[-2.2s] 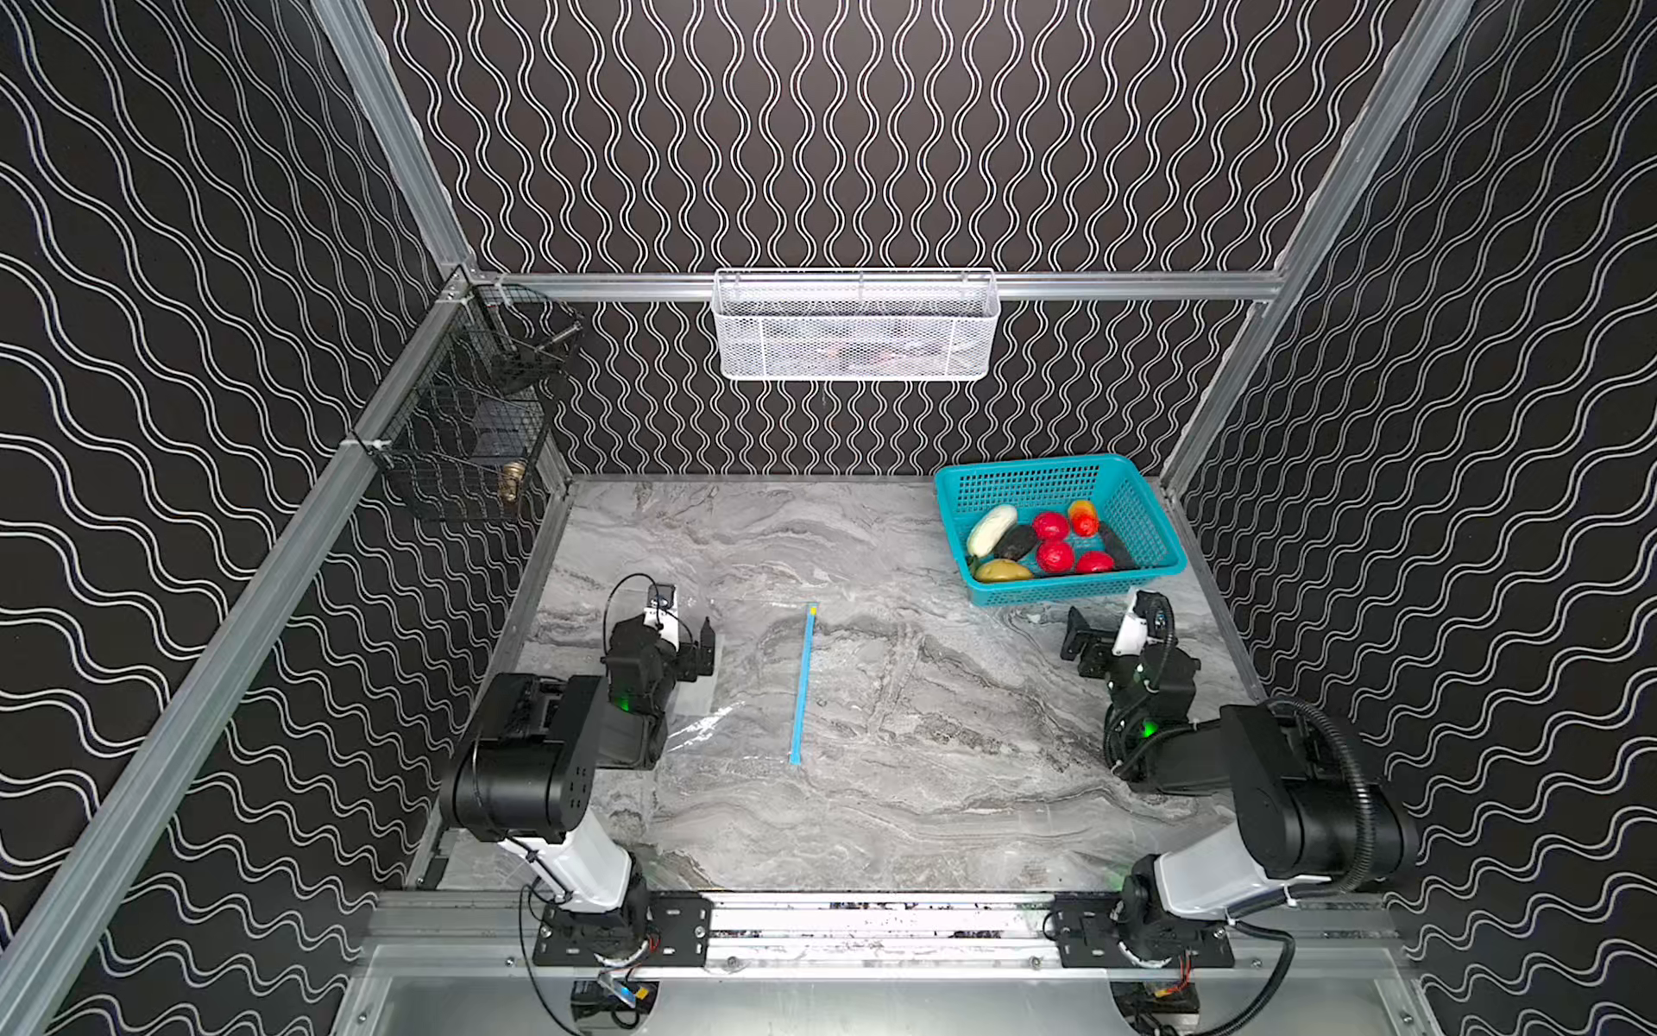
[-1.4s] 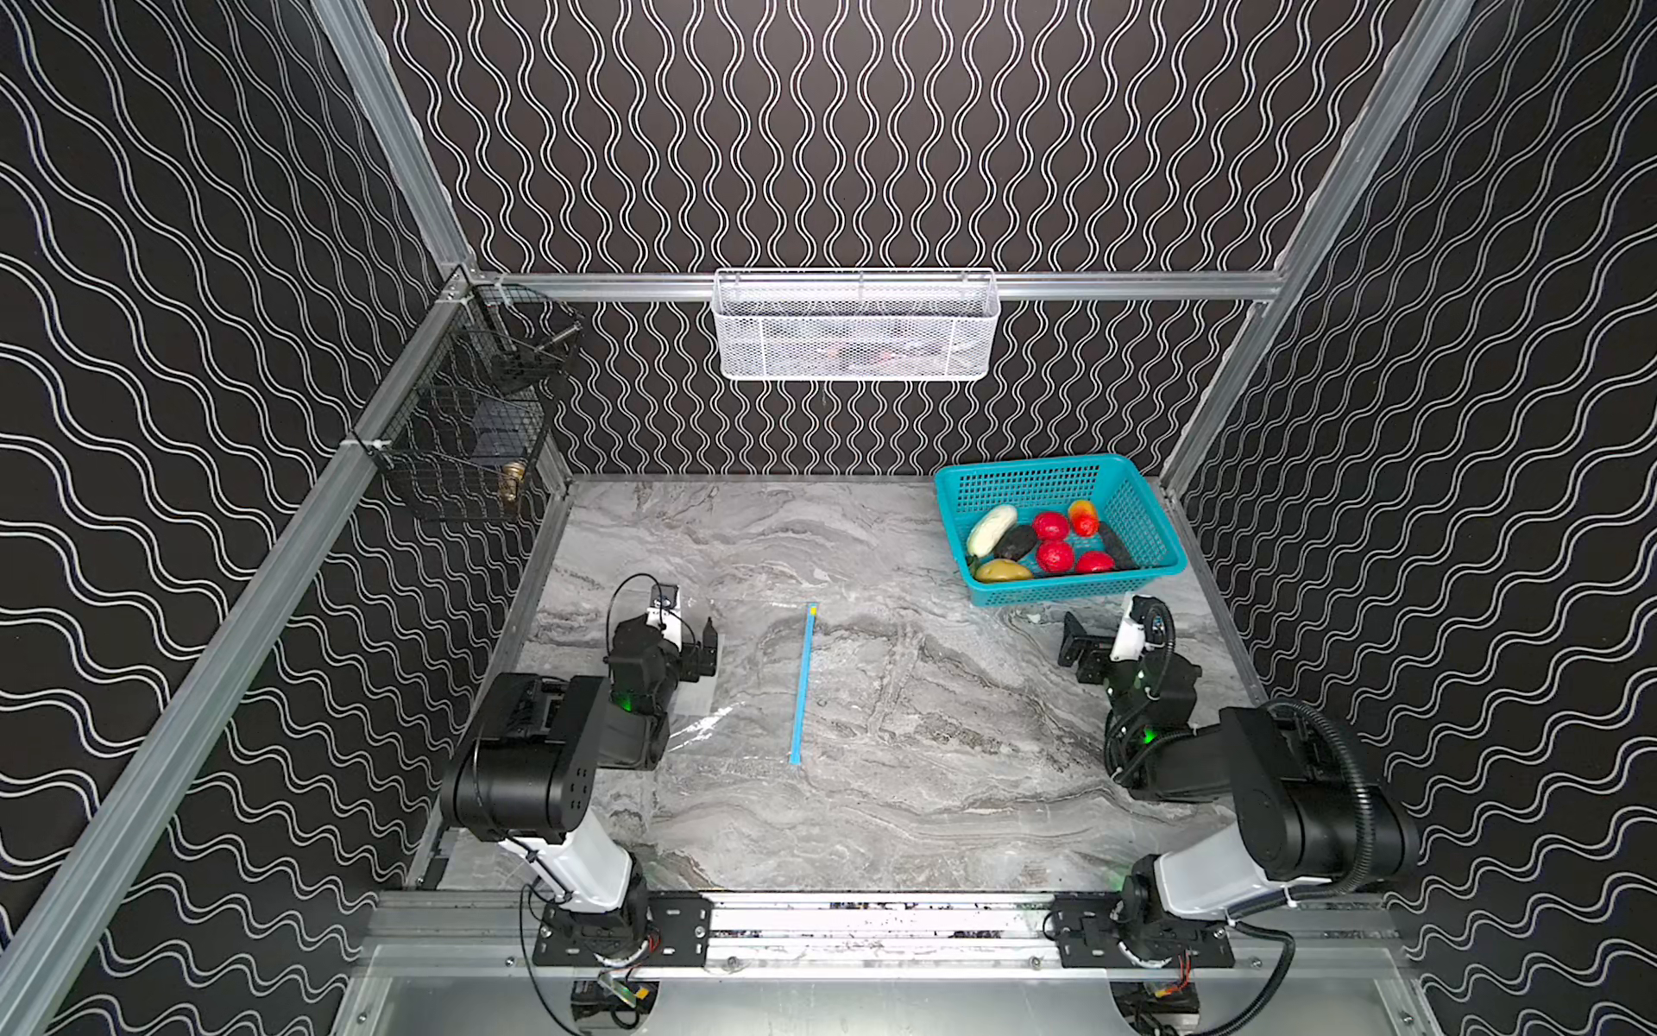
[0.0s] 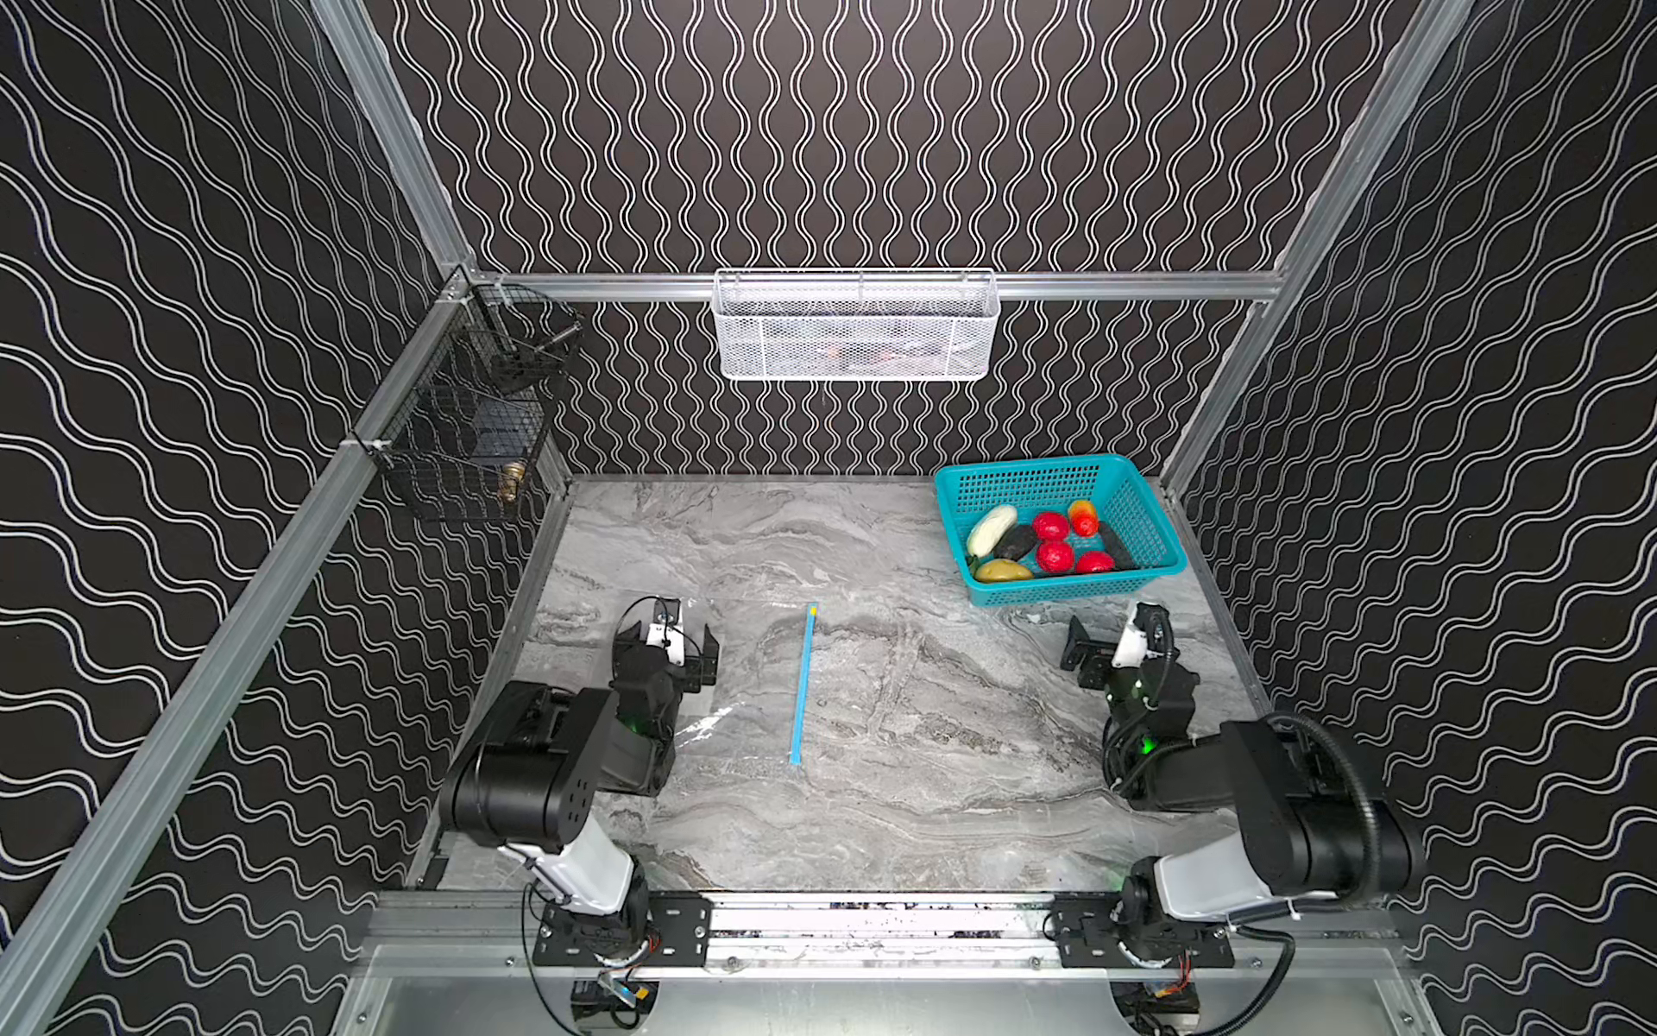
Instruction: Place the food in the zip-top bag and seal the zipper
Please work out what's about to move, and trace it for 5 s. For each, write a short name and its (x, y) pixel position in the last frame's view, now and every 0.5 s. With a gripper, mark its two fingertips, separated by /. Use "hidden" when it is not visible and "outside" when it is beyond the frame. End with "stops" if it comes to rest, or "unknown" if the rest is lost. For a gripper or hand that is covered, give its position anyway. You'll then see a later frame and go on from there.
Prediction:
robot's left gripper: (644, 624)/(706, 628) (638, 581)/(700, 584) (643, 560)/(705, 557) (680, 596)/(742, 602) (738, 627)/(798, 642) (769, 643)/(823, 664) (770, 646)/(814, 669) (769, 643)/(807, 665) stops
robot's right gripper: (1071, 615)/(1134, 624) (1086, 580)/(1151, 597) (1062, 572)/(1128, 593) (1056, 587)/(1121, 609) (1050, 599)/(1114, 622) (1036, 603)/(1097, 626) stops

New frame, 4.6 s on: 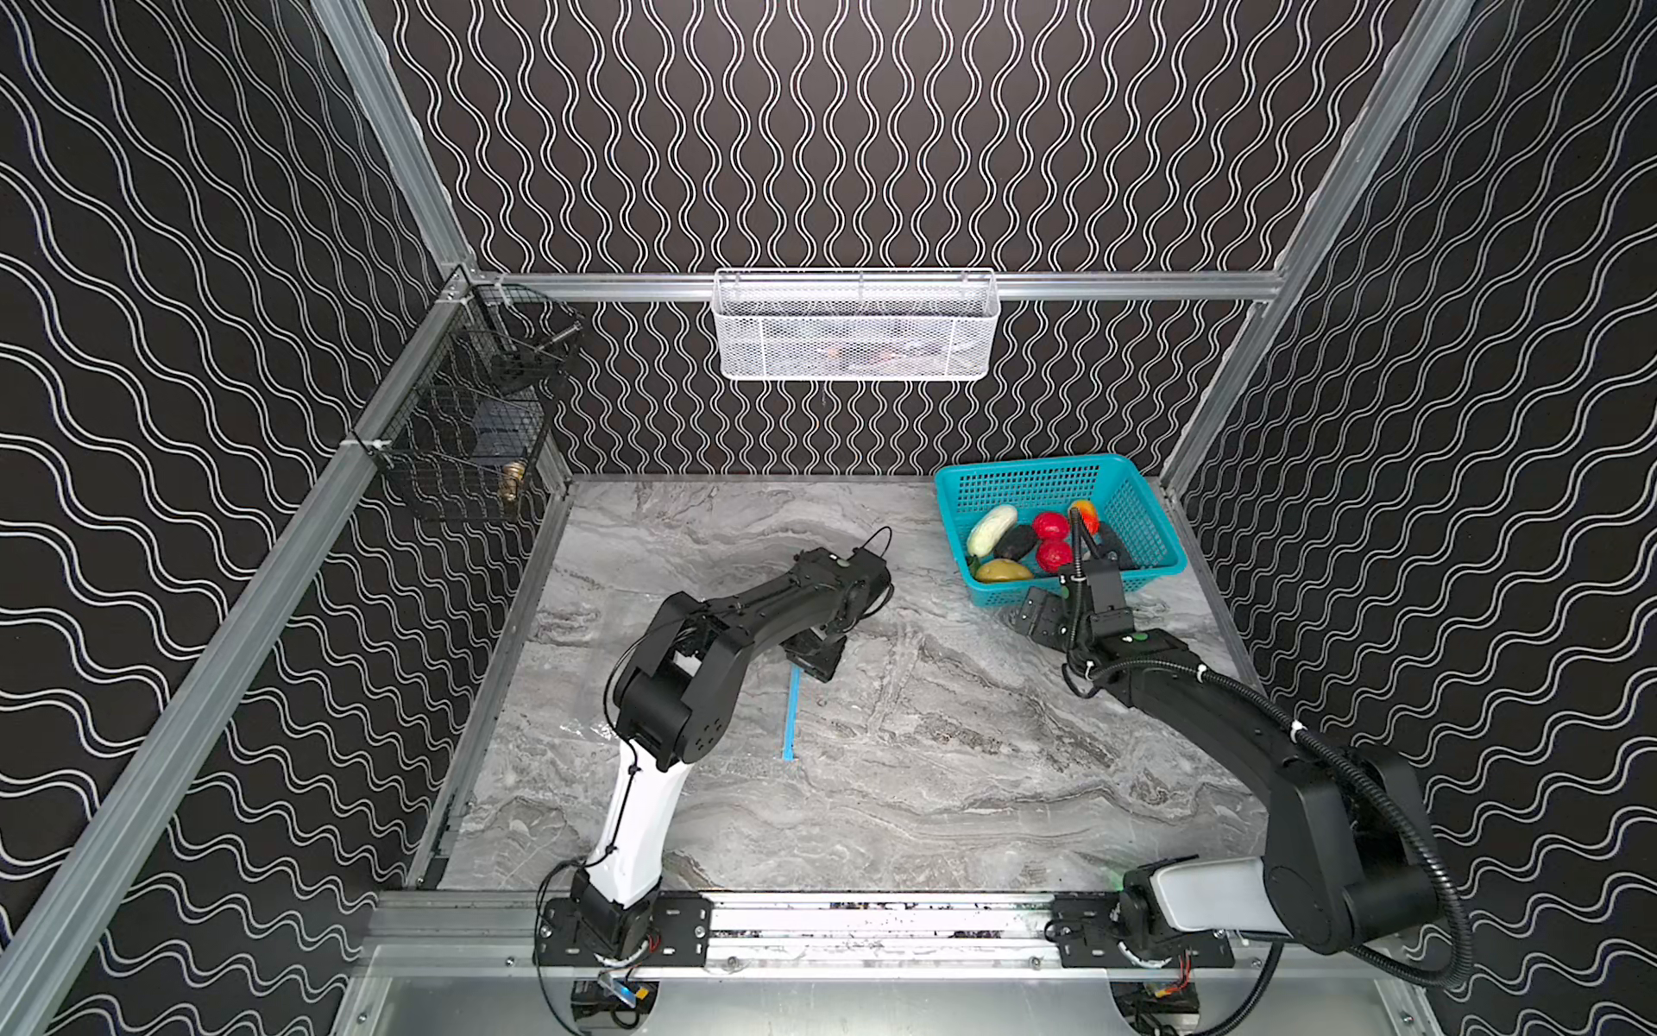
clear zip-top bag with blue zipper: (709, 679) (690, 674) (677, 670) (672, 668) (668, 666) (676, 667) (686, 671) (688, 671) (707, 671) (752, 649) (763, 645)
robot's left gripper: (768, 643)/(807, 666) (762, 653)/(790, 672) (763, 666)/(764, 666) (779, 649)/(779, 650) (704, 644)/(749, 661) (725, 662)/(772, 674) (735, 670)/(782, 681) (751, 680)/(772, 686) (770, 678)/(770, 678) (830, 635)/(831, 635) (844, 637)/(844, 637)
robot's right gripper: (1026, 602)/(1086, 623) (1025, 601)/(1085, 623) (1026, 600)/(1087, 622) (1028, 598)/(1089, 620) (1025, 597)/(1085, 618) (1023, 593)/(1083, 615) (1019, 596)/(1079, 617) (1019, 596)/(1078, 618) (1012, 595)/(1070, 617) (918, 604)/(959, 623) (875, 607)/(890, 615)

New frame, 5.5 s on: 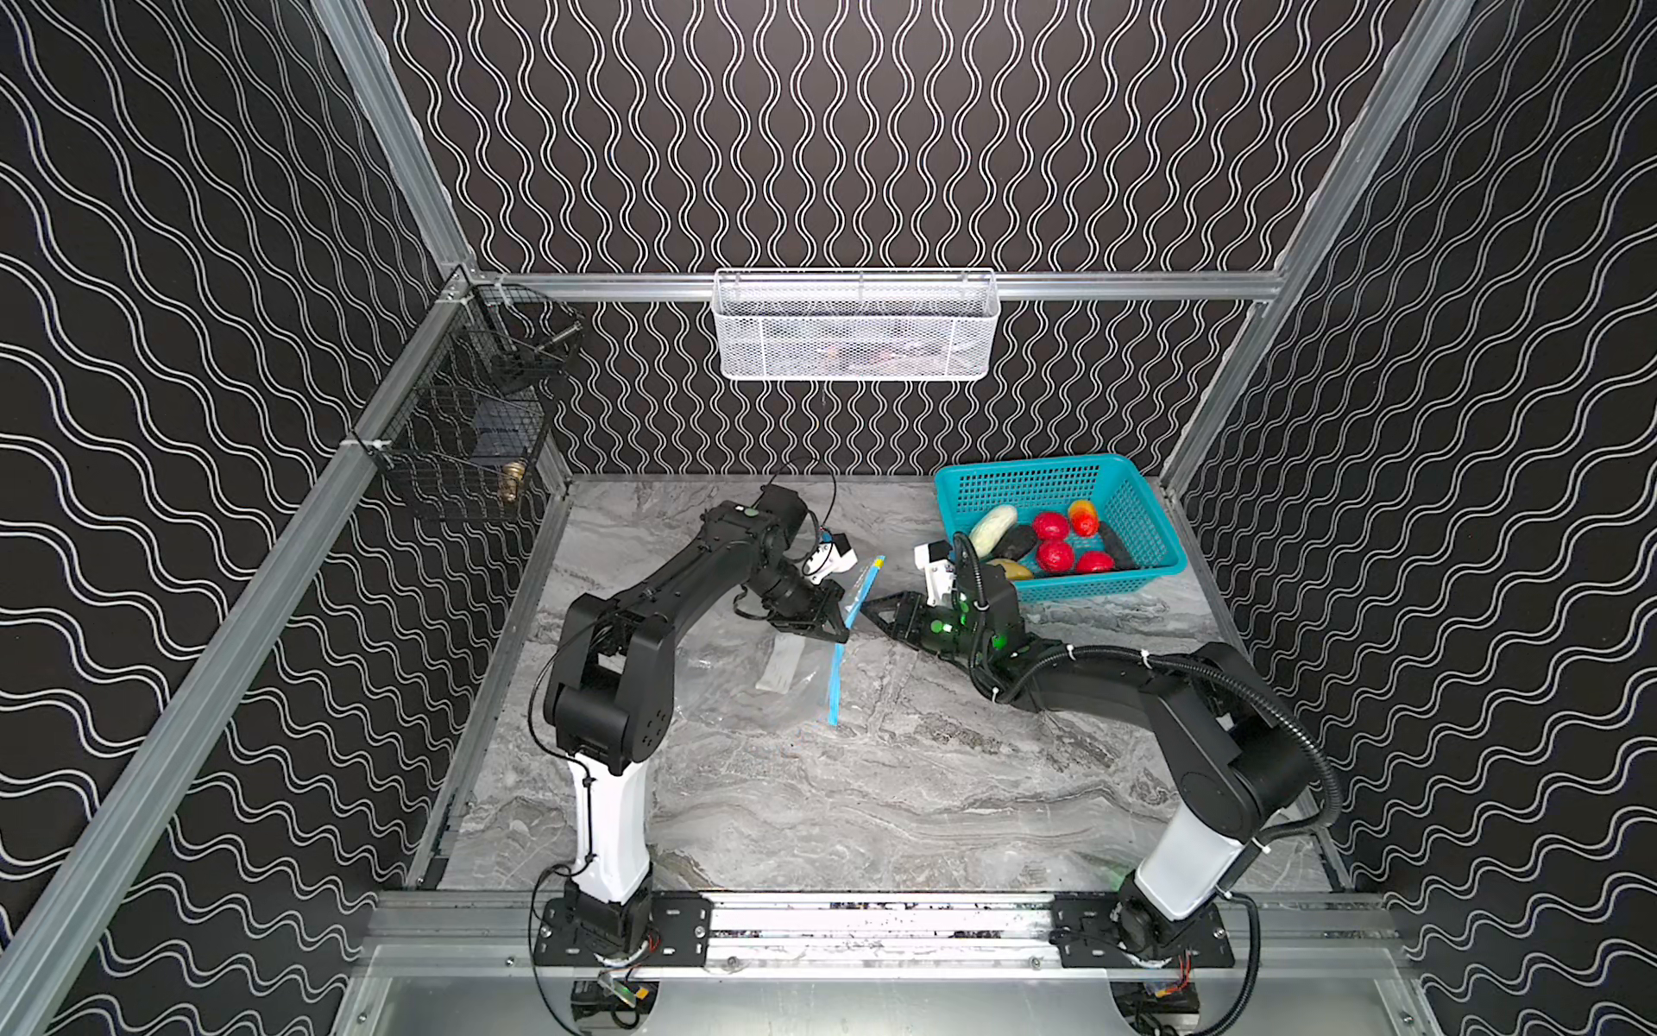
robot's left gripper: (845, 638)/(846, 638) (848, 640)/(848, 640) (850, 641)/(850, 641) (823, 604)/(843, 610) (836, 625)/(854, 634) (836, 636)/(855, 645) (830, 628)/(849, 637) (830, 623)/(837, 627) (824, 616)/(824, 616) stops
robot's right gripper: (859, 603)/(866, 607) (851, 603)/(855, 605) (848, 601)/(848, 602) (858, 605)/(858, 605) (861, 605)/(861, 605) (858, 602)/(858, 602) (859, 599)/(859, 599) (855, 600)/(855, 600) (852, 595)/(856, 607) (858, 601)/(870, 619) (821, 594)/(836, 609)

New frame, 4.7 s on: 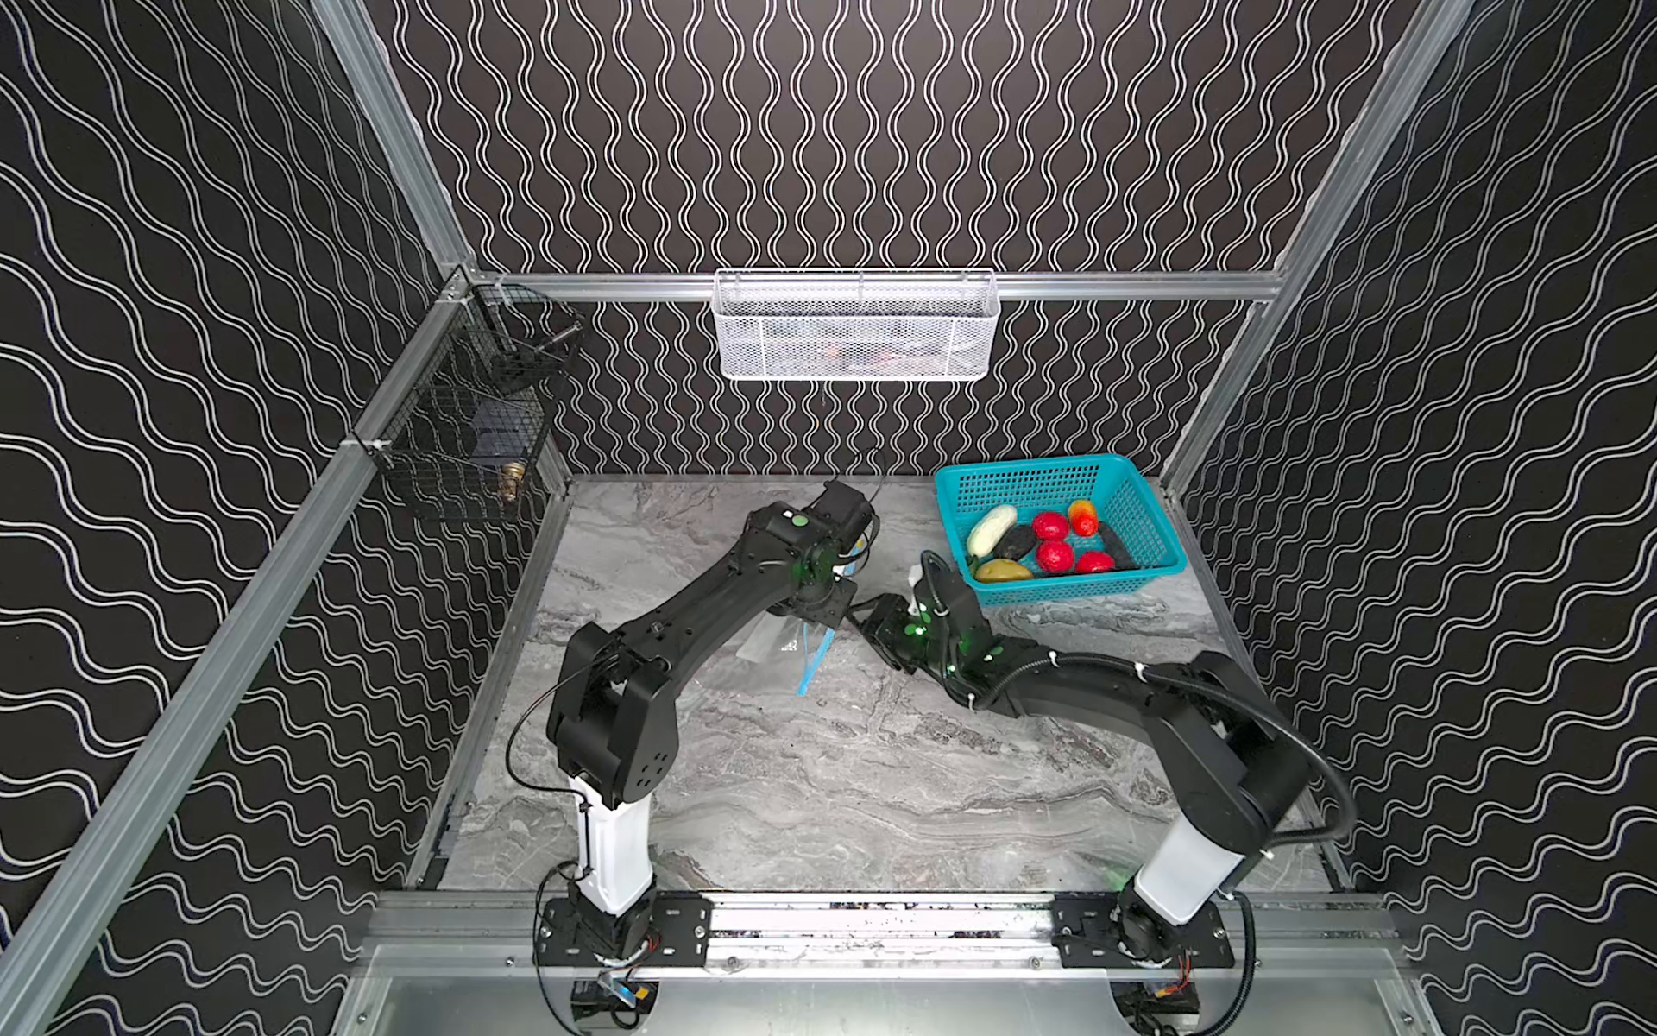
clear zip-top bag with blue zipper: (771, 619) (774, 616) (790, 601) stops
robot's left gripper: (813, 608)/(814, 608) (817, 601)/(817, 601) (784, 566)/(784, 566) (772, 542)/(772, 542) (771, 541)/(771, 541) (784, 555)/(784, 555) stops
robot's right gripper: (843, 608)/(857, 625) (816, 592)/(830, 606) (855, 599)/(867, 611) (851, 581)/(865, 597) (843, 560)/(859, 579) (898, 535)/(923, 560) (966, 497)/(1002, 527) (983, 493)/(1018, 521) (987, 477)/(1019, 503) (983, 490)/(1015, 514) (984, 497)/(1017, 519)

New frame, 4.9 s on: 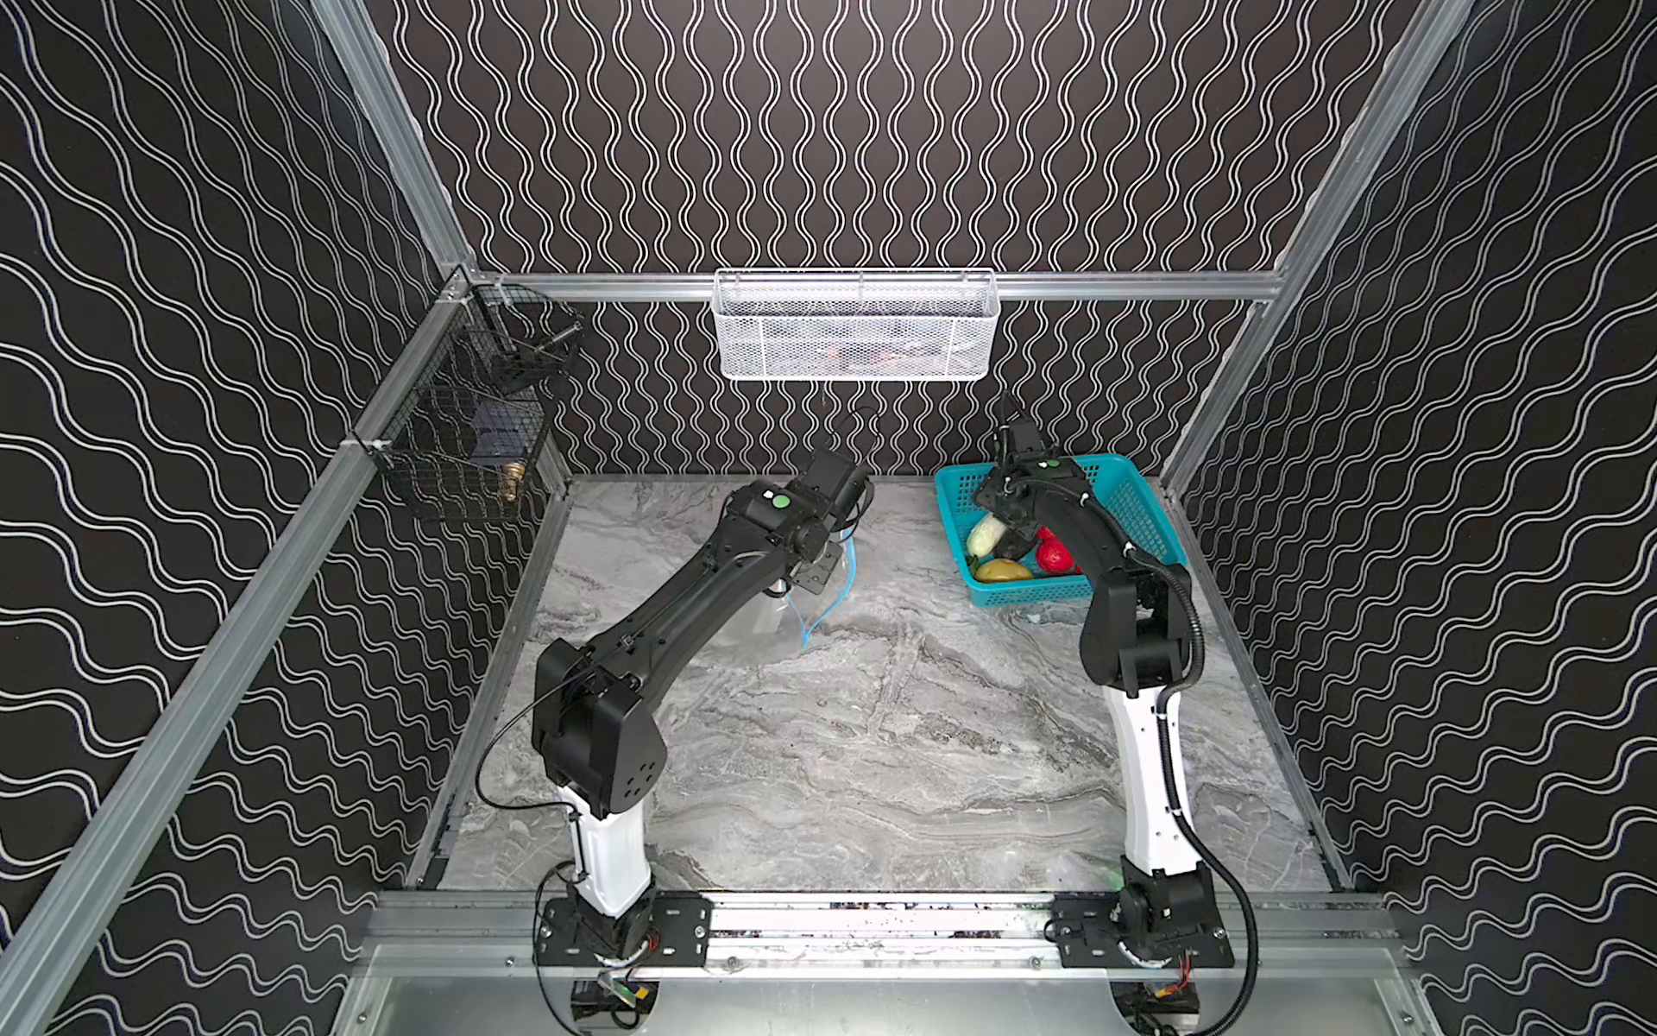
white radish with green leaves: (986, 534) (984, 534) (989, 534) (997, 526) (1002, 524) (1010, 516) (1018, 505) (1024, 502) (1025, 509) (991, 518) (950, 519)
robot's left gripper: (790, 558)/(790, 558) (786, 554)/(786, 554) (786, 556)/(787, 556) (788, 558)/(788, 558) (789, 565)/(789, 565) (794, 569)/(794, 569) (798, 570)/(798, 570) (808, 572)/(808, 572) (813, 574)/(813, 574) stops
robot's right gripper: (984, 494)/(1016, 517) (986, 505)/(1015, 525) (996, 505)/(1010, 516) (1008, 492)/(1020, 503) (1016, 488)/(1026, 499) (1030, 478)/(1039, 491) (1046, 463)/(1054, 477) (1053, 459)/(1059, 474) (1055, 470)/(1060, 484) (1037, 480)/(1041, 493) (971, 482)/(975, 491)

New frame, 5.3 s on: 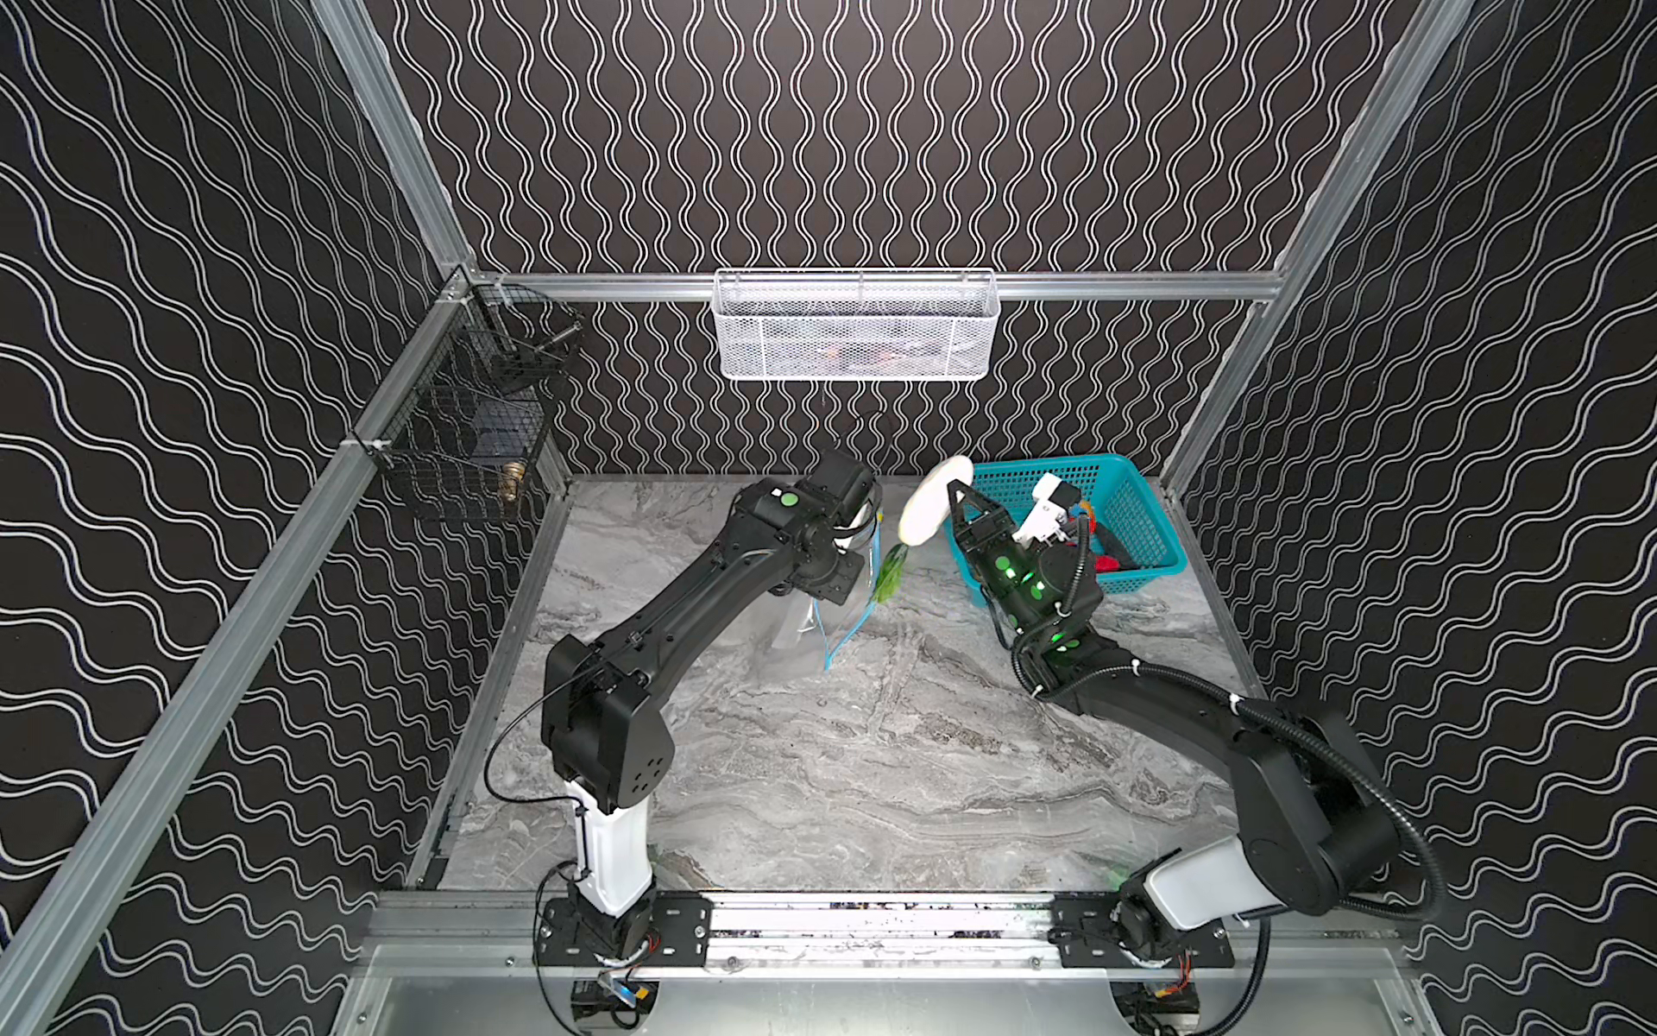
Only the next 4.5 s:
clear zip-top bag with blue zipper: (810, 611) (812, 613) (811, 612) (808, 613) (812, 597) (819, 591) (817, 586) stops
white radish with green leaves: (927, 513) (901, 516) (877, 541) (846, 578) (820, 600) (818, 597) (809, 595) stops
robot's left gripper: (825, 580)/(825, 580) (830, 582)/(830, 582) (825, 577)/(825, 577) (814, 583)/(814, 583) (820, 565)/(820, 565) (827, 554)/(827, 554) (823, 553)/(823, 553) (806, 541)/(806, 541) stops
robot's right gripper: (950, 480)/(954, 488) (924, 483)/(928, 489) (892, 508)/(899, 512) (865, 541)/(874, 544) (840, 566)/(850, 570) (834, 544)/(850, 556) (858, 530)/(879, 546) (886, 524)/(920, 550) (897, 486)/(948, 521) (952, 505)/(1007, 539)

